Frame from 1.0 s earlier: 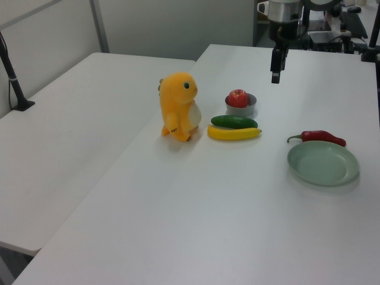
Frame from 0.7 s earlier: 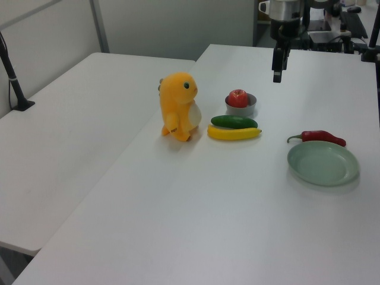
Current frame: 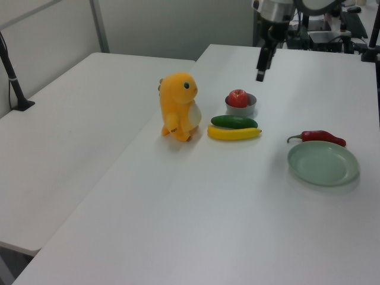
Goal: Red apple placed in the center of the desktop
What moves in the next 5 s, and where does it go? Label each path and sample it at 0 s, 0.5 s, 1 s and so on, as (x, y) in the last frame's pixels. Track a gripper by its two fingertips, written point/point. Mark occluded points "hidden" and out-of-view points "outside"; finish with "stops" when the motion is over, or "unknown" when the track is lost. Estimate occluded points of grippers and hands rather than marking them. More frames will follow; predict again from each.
red apple: (238, 100) (238, 100) (238, 100) (238, 100) (238, 100) (240, 98) (239, 94) (235, 87) (243, 72) (264, 86) (271, 102)
gripper: (267, 69)/(261, 81) (245, 76)/(238, 87) (248, 70)/(240, 84) (246, 76)/(239, 92) (242, 86)/(237, 102) (242, 88)/(238, 103) (241, 89)/(238, 102) (239, 80)/(234, 93) (244, 59)/(238, 70) (265, 74)/(265, 86) (270, 91)/(274, 103)

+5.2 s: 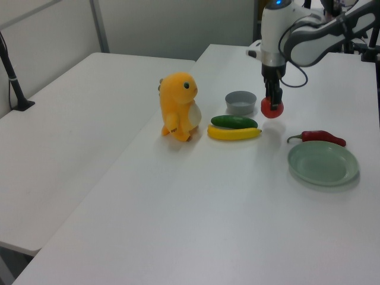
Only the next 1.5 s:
red apple: (272, 107) (273, 117) stops
gripper: (269, 97)/(274, 109) (269, 106)/(274, 118) (268, 103)/(275, 119) (270, 88)/(275, 104)

